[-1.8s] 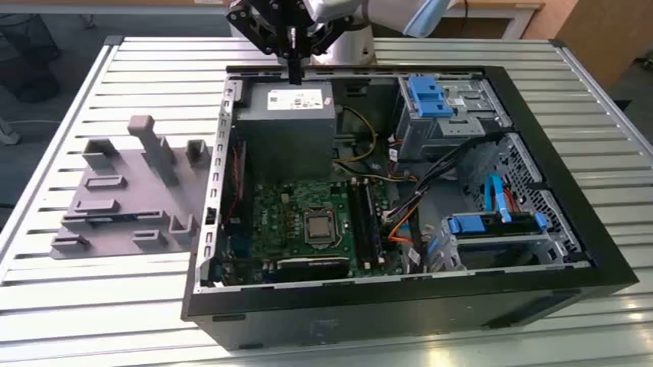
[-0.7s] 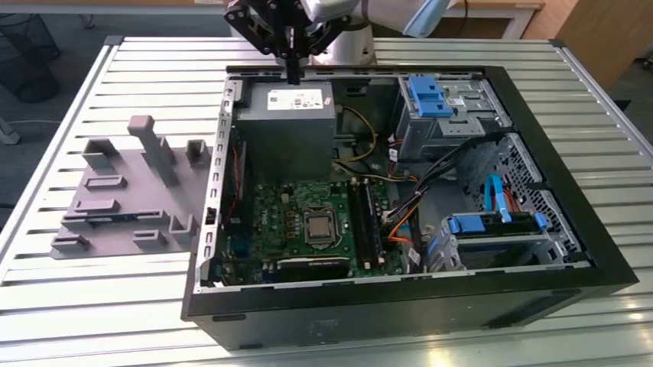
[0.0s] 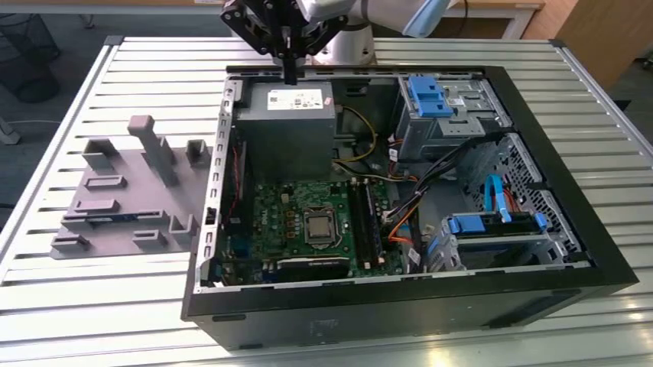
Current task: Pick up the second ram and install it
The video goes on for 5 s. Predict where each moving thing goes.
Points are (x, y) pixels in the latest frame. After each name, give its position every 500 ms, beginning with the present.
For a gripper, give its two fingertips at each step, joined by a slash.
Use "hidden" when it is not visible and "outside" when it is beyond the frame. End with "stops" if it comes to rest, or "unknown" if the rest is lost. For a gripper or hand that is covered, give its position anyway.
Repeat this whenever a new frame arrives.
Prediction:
gripper: (292, 87)/(292, 87) (289, 88)/(288, 88) (286, 88)/(285, 88) (283, 88)/(283, 88) (282, 88)/(281, 88) (280, 88)/(279, 88) (278, 88)/(277, 88) (277, 88)/(276, 88) (275, 88)/(274, 88) stops

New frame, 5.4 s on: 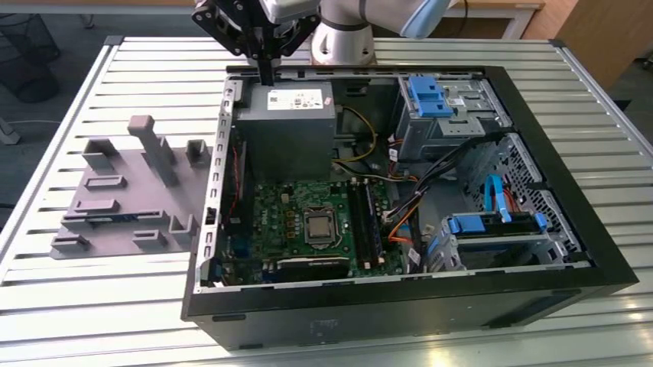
gripper: (270, 88)/(269, 88) (268, 88)/(267, 88) (266, 89)/(265, 89) (263, 89)/(262, 89) (260, 89)/(260, 89) (258, 89)/(258, 89) (256, 89)/(255, 89) (253, 89)/(252, 89) (250, 89)/(250, 89) stops

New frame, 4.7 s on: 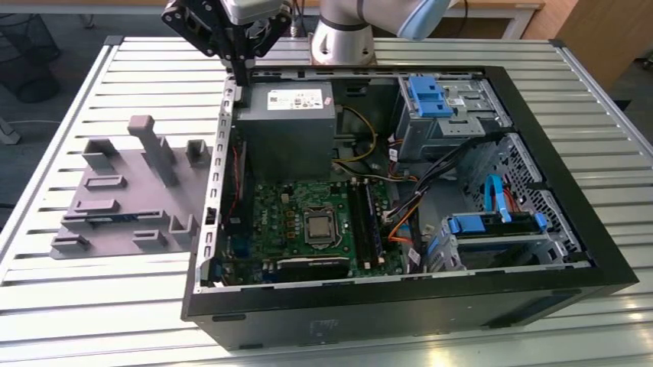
gripper: (247, 89)/(246, 89) (244, 89)/(244, 89) (242, 89)/(242, 89) (240, 89)/(239, 89) (238, 89)/(237, 89) (235, 89)/(235, 89) (233, 90)/(233, 90) (231, 90)/(230, 90) (228, 90)/(228, 90) stops

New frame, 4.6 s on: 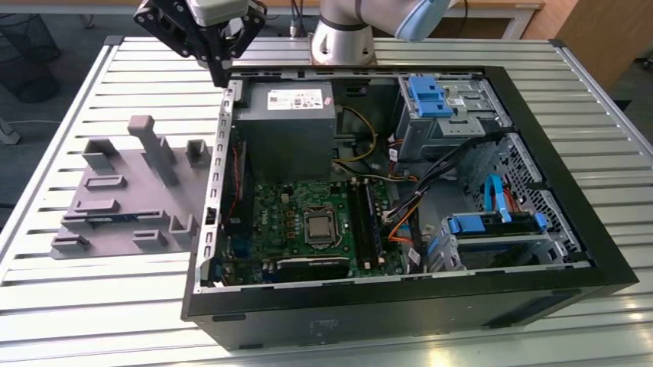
gripper: (225, 90)/(225, 90) (223, 90)/(223, 90) (221, 90)/(220, 90) (218, 90)/(218, 90) (216, 90)/(216, 90) (214, 91)/(213, 91) (211, 91)/(211, 91) (209, 91)/(208, 91) (206, 91)/(205, 91) stops

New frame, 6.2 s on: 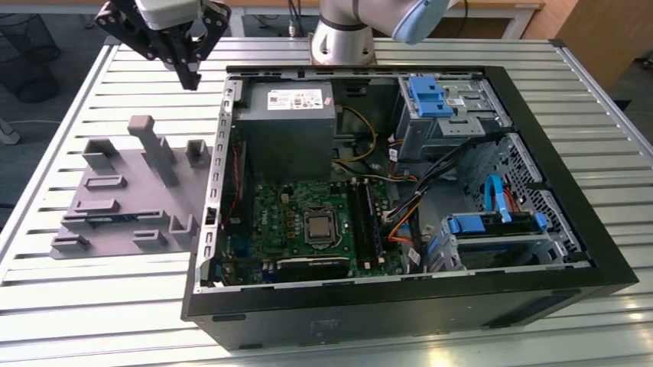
gripper: (196, 92)/(195, 92) (193, 92)/(192, 92) (190, 92)/(190, 92) (187, 92)/(187, 92) (185, 93)/(184, 93) (182, 93)/(182, 93) (180, 93)/(180, 93) (178, 93)/(177, 93) (175, 93)/(174, 93) (171, 93)/(170, 93) (167, 94)/(166, 94)

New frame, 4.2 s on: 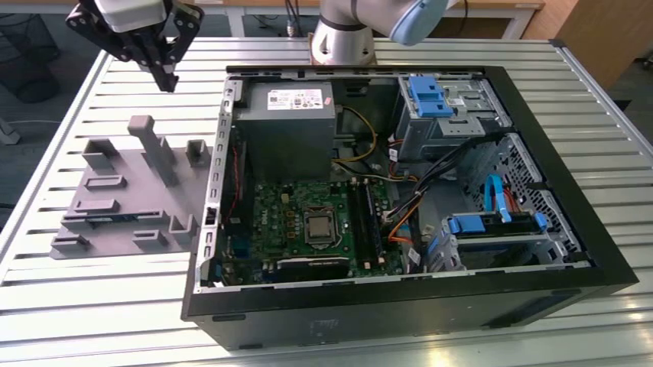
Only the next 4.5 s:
gripper: (173, 93)/(173, 93) (169, 93)/(169, 93) (165, 94)/(164, 94) (162, 94)/(162, 94) (161, 95)/(161, 95) (160, 95)/(159, 95) (158, 95)/(158, 95) (154, 95)/(154, 95) (149, 96)/(149, 96) (145, 96)/(145, 96)

